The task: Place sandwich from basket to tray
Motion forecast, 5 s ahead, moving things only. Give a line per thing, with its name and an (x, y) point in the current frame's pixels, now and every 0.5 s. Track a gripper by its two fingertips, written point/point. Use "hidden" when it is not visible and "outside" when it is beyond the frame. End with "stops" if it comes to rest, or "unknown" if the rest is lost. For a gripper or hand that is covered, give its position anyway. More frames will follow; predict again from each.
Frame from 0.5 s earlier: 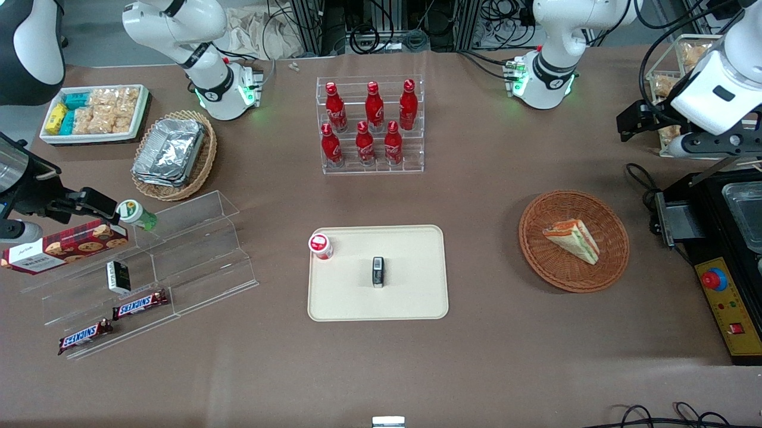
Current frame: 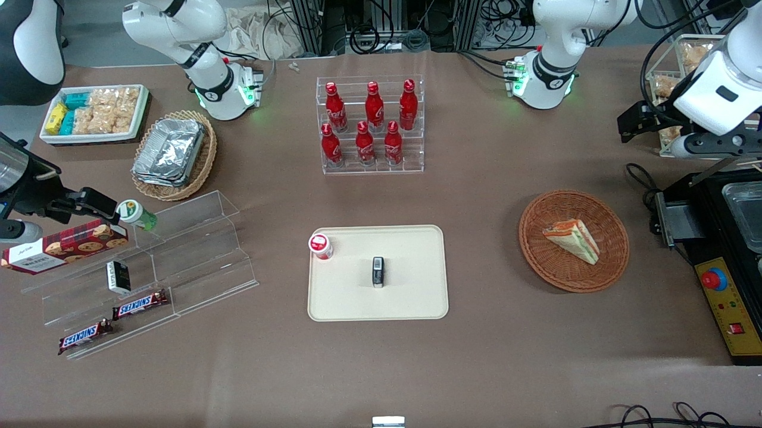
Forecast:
triangular sandwich: (573, 240) (573, 240) (573, 240) (573, 240) (573, 240) (573, 240) (527, 242) (478, 245) (448, 250) (435, 259) (429, 264)
right gripper: (624, 139)/(621, 125) (619, 181)/(616, 170) (614, 223)/(610, 215) (593, 248)/(594, 237) (574, 251)/(583, 237) (570, 247)/(581, 235) (522, 248)/(535, 242) (471, 249)/(486, 249) (439, 254)/(456, 257) (428, 264)/(443, 266) (439, 260)/(456, 263)

